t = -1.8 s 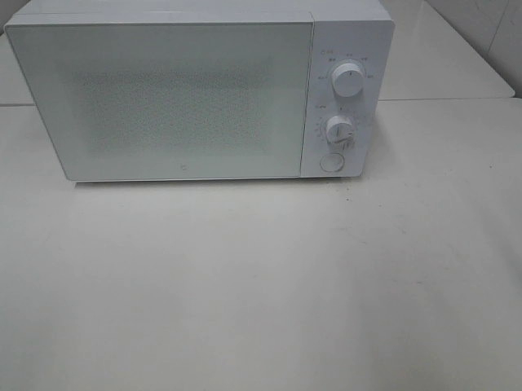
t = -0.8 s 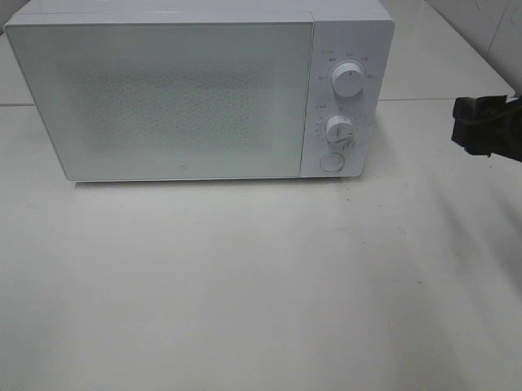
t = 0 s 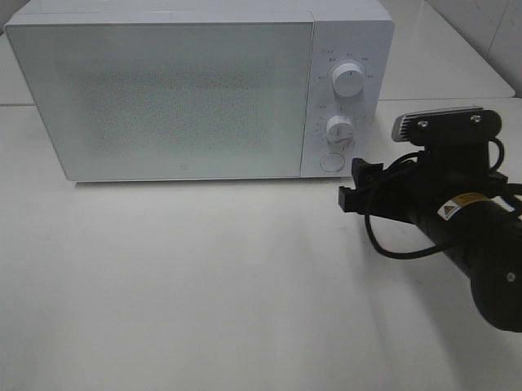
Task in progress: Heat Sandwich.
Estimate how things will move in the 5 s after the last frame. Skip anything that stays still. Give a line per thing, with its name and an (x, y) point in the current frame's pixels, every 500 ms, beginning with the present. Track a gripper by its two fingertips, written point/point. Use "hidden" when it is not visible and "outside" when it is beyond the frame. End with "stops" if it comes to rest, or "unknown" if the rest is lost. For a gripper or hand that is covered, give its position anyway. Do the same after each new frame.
black robot gripper: (355, 164)/(363, 163) (337, 169)/(346, 169) (331, 167)/(338, 169) (344, 163)/(347, 160) (351, 181)/(352, 174) (353, 191)/(354, 184) (351, 185)/(352, 179) (341, 176)/(342, 170) (331, 167)/(332, 161) stops

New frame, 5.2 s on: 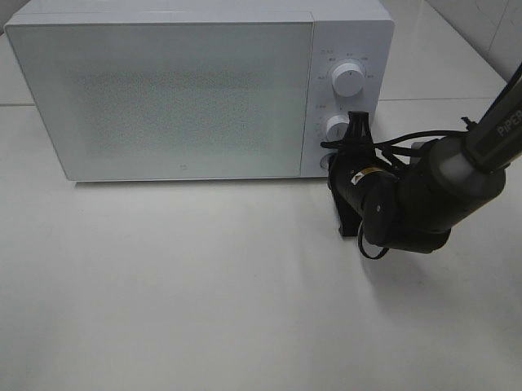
white microwave door: (171, 103) (141, 134) (110, 166) (96, 178) (86, 185) (82, 187) stops
black robot gripper: (334, 165)/(334, 160) (332, 165)/(333, 160) (330, 165)/(331, 160) (329, 167)/(331, 161) (329, 169)/(331, 163) (325, 185)/(327, 179) (316, 211)/(320, 204) (335, 235)/(332, 226) (355, 248)/(350, 240) (360, 253)/(353, 230) (363, 251)/(350, 209)

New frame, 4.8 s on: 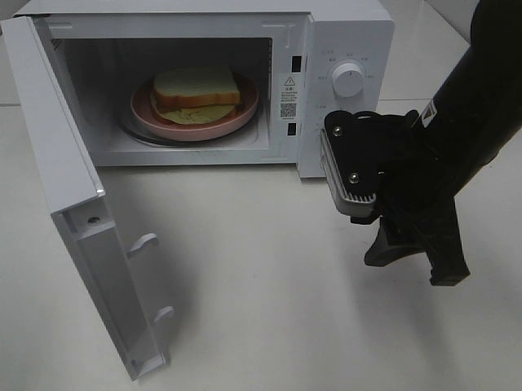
sandwich: (196, 95) (196, 95) (196, 95) (196, 95) (196, 95) (196, 95) (196, 95) (196, 95) (200, 95) (203, 95) (202, 104)
black robot gripper: (366, 261)/(352, 220) (359, 234)/(347, 192) (352, 207)/(342, 164) (293, 184)/(287, 142) (247, 168)/(244, 129) (226, 158)/(223, 122) (220, 154)/(217, 121) (216, 152)/(214, 123) (213, 143)/(212, 127) (213, 137)/(213, 129) (220, 146)/(219, 137)

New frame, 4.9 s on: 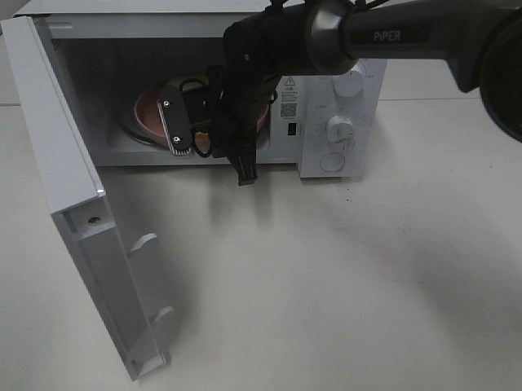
pink plate: (201, 115) (195, 114) (195, 117) (218, 129) (242, 142) (271, 158) (323, 184) (383, 205) (469, 199) hidden hidden
sandwich: (203, 104) (198, 102) (199, 103) (223, 115) (246, 127) (275, 142) (327, 165) (388, 185) (474, 182) hidden hidden
black robot gripper: (219, 145)/(219, 137) (223, 148)/(223, 139) (232, 153)/(233, 144) (264, 167)/(266, 157) (297, 181)/(299, 171) (334, 199)/(336, 189) (388, 235)/(391, 224) (446, 282)/(439, 266) outside outside outside

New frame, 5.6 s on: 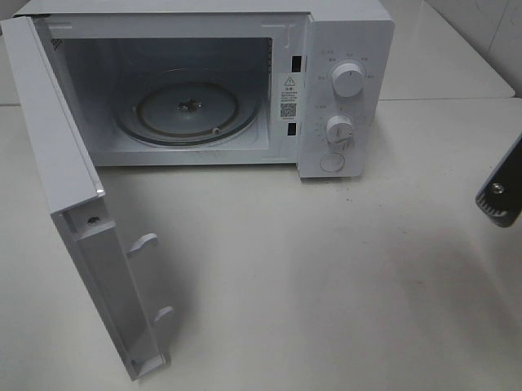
pink plate: hidden hidden hidden hidden hidden hidden hidden (520, 249) (520, 239) (520, 235) (520, 235)
black robot gripper: outside outside outside outside (515, 257)/(520, 250) (506, 265)/(516, 257) (499, 264)/(515, 254) (489, 259)/(511, 248) (476, 250)/(502, 235) (477, 235)/(493, 222) outside

